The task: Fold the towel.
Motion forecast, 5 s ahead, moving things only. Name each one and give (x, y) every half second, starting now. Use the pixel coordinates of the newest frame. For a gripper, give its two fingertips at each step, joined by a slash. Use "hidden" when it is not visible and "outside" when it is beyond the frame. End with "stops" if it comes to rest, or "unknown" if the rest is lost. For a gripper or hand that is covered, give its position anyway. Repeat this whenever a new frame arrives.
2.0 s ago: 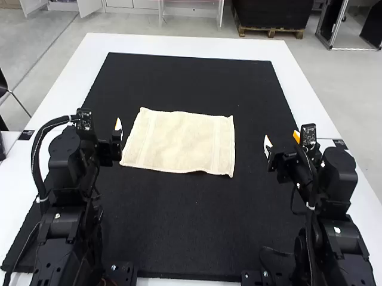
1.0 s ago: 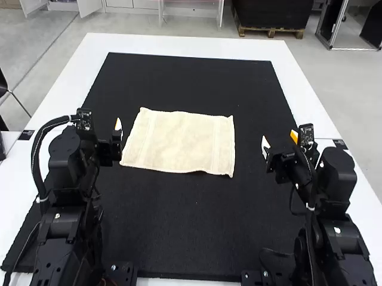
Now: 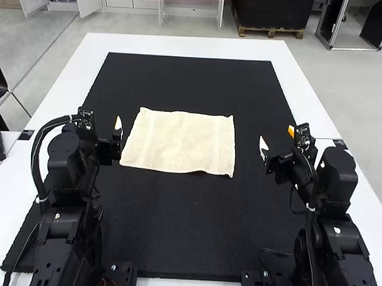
robot's left gripper: (86, 118)/(118, 120) (62, 79)/(100, 78) (60, 1)/outside (81, 31)/(111, 29) (103, 101)/(128, 103) (114, 106)/(136, 108) (117, 111)/(138, 113) (119, 115)/(139, 118) (120, 115)/(140, 117) (121, 116)/(141, 118) (135, 117)/(135, 117)
robot's right gripper: (263, 138)/(291, 125) (293, 108)/(329, 100) (329, 35)/(365, 38) (285, 60)/(311, 62) (260, 89)/(282, 88) (246, 108)/(266, 107) (237, 112)/(256, 111) (231, 122)/(250, 120) (228, 123)/(246, 122) (226, 122)/(244, 121) (232, 122)/(232, 122)

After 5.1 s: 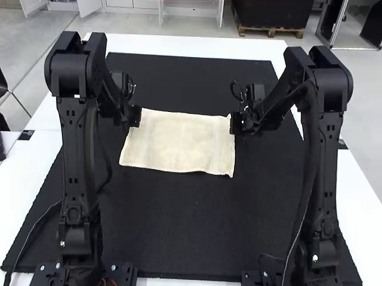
cream towel: (180, 142) (180, 141) (180, 140) (180, 142) (180, 146) (180, 154) (180, 157) (180, 157) (180, 157) (180, 156) (184, 153)
robot's left gripper: (135, 117)/(135, 117) (135, 114)/(135, 114) (131, 111)/(131, 111) (128, 112)/(128, 112) (126, 118)/(126, 118) (125, 136)/(125, 136) (122, 149)/(124, 150) (104, 154)/(129, 156) (91, 141)/(117, 140) (91, 135)/(117, 133) (90, 130)/(116, 128)
robot's right gripper: (232, 122)/(232, 122) (232, 117)/(232, 117) (238, 110)/(238, 110) (239, 114)/(239, 114) (240, 122)/(240, 122) (240, 136)/(240, 136) (240, 153)/(240, 153) (230, 153)/(248, 153) (229, 154)/(246, 154) (225, 151)/(242, 151) (230, 155)/(230, 155)

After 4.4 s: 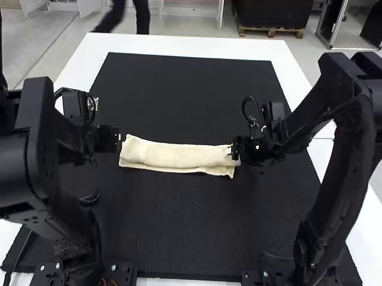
cream towel: (180, 157) (183, 154) (186, 151) (185, 150) (178, 151) (172, 152) (166, 151) (162, 151) (159, 150) stops
robot's right gripper: (227, 152)/(244, 152) (229, 155)/(231, 155) (234, 150)/(234, 150) (231, 132)/(231, 132) (206, 133)/(206, 133) (184, 135)/(185, 135) (166, 137)/(166, 137) (155, 134)/(155, 134) (149, 134)/(149, 134) (142, 136)/(152, 134) (149, 131)/(149, 131)

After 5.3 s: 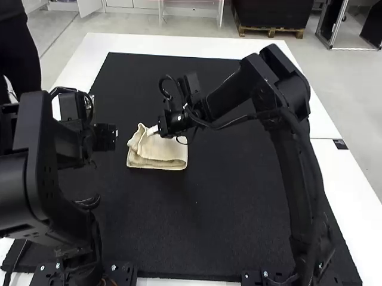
robot's left gripper: (87, 132)/(113, 129) (79, 130)/(107, 126) (74, 131)/(102, 126) (81, 123)/(108, 118) (96, 95)/(122, 93) (107, 52)/(135, 53) (109, 31)/(139, 32) (95, 11)/(128, 11) outside (46, 16)/(92, 16) (34, 24)/(82, 22)
robot's right gripper: (148, 131)/(148, 131) (149, 146)/(149, 146) (149, 147)/(149, 147) (160, 105)/(161, 105) (176, 71)/(179, 71) (219, 4)/(222, 5) outside outside outside (301, 0)/outside (335, 6)/outside

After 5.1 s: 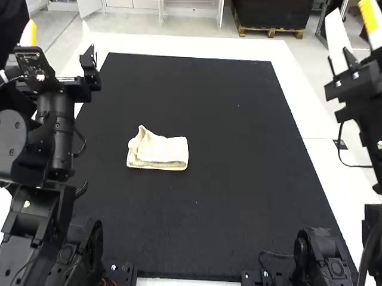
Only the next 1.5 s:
robot's left gripper: (37, 29)/(85, 26) (28, 35)/(76, 28) (66, 78)/(104, 75) (79, 118)/(112, 113)
robot's right gripper: (333, 15)/outside (330, 25)/(369, 23) (308, 75)/(346, 78) (285, 126)/(315, 129)

